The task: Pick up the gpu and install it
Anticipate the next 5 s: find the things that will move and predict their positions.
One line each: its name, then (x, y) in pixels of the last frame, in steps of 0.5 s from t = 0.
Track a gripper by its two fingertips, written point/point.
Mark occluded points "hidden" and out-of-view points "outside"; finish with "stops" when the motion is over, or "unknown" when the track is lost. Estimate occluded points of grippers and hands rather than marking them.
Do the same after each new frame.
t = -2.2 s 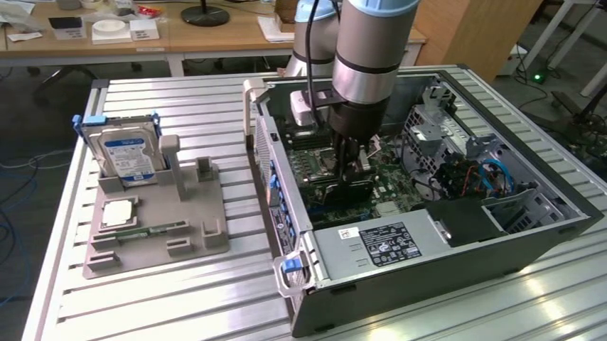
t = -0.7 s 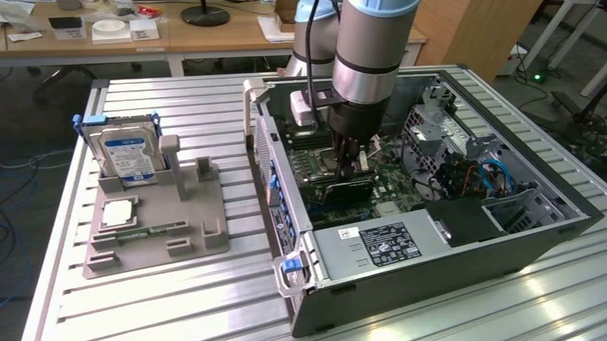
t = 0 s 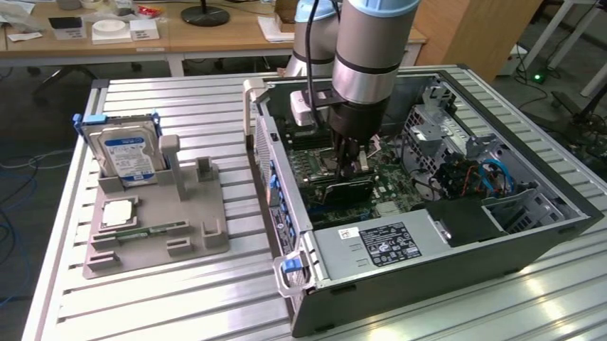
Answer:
gripper: (341, 180)/(341, 180) (338, 180)/(338, 180) (333, 181)/(333, 182) (331, 181)/(331, 181) (330, 180)/(330, 181) (328, 180)/(328, 180) (321, 181)/(321, 181) (315, 179)/(315, 179) (311, 176)/(311, 177) (306, 176)/(306, 177) (302, 177)/(302, 177)

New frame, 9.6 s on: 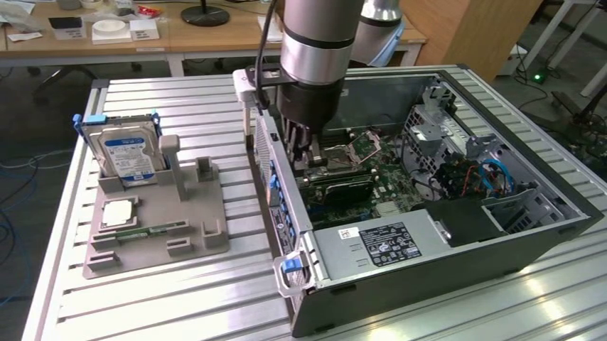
gripper: (295, 175)/(295, 175) (294, 176)/(294, 176) (293, 177)/(293, 178) (294, 177)/(294, 177) (299, 176)/(300, 176) (304, 175)/(304, 175) (316, 174)/(316, 174) (327, 174)/(327, 174) (327, 177)/(327, 177) stops

